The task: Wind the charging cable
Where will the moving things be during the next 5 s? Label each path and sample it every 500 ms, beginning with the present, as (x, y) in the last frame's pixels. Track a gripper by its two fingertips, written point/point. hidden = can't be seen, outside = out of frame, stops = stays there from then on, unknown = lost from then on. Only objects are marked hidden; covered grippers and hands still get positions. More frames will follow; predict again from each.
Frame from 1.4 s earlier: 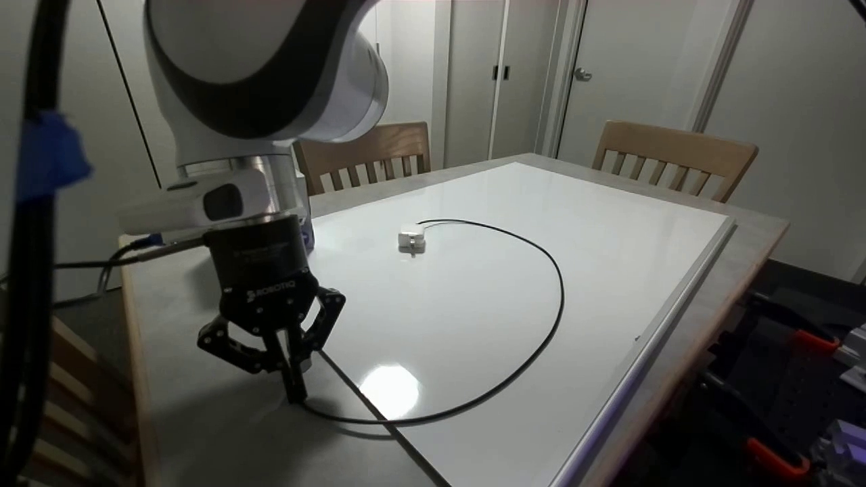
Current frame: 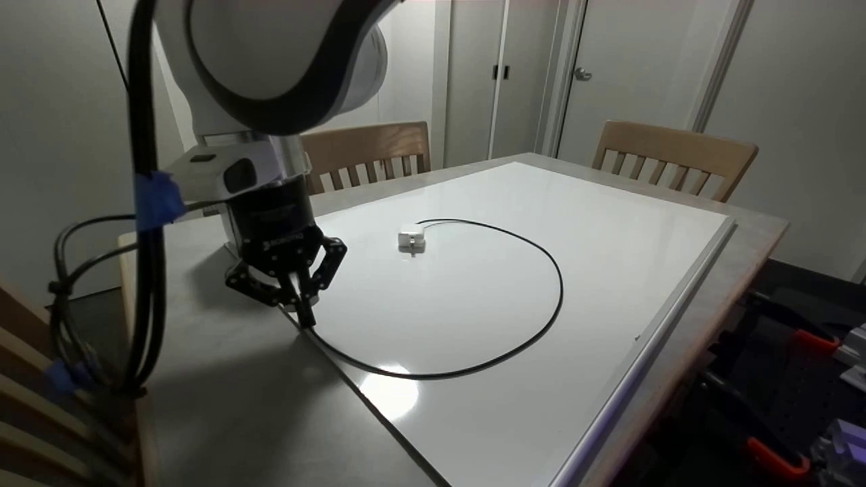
black charging cable: (452, 308) (453, 310) (454, 312) (455, 314) (465, 318) (489, 318) (502, 312) (508, 304) (513, 296) (514, 296) (506, 277)
gripper: (305, 324)/(307, 323) (311, 316)/(313, 315) (316, 326)/(319, 325) (317, 328)/(319, 328) (335, 326)/(337, 326) (394, 322)/(396, 322) (403, 320)/(405, 319) (418, 286)/(420, 286) (450, 257)/(452, 257) (446, 260)/(448, 259) (435, 227)/(436, 227)

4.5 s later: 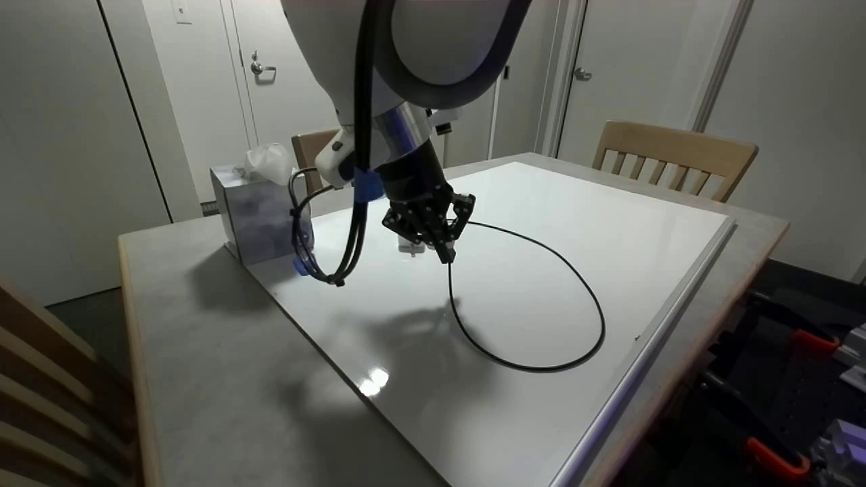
black charging cable: (514, 296) (505, 276) (492, 254) (493, 250) (494, 246) (496, 241) (498, 236) (499, 233) (499, 237) stops
gripper: (446, 259)/(448, 259) (435, 224)/(436, 224) (433, 192)/(434, 192) (446, 182)/(447, 182) (446, 182)/(447, 183) (471, 177)/(472, 178) (487, 172)/(488, 172) (497, 171)/(497, 172) (511, 183)/(511, 184) (511, 184)/(511, 184) (524, 199)/(523, 199)

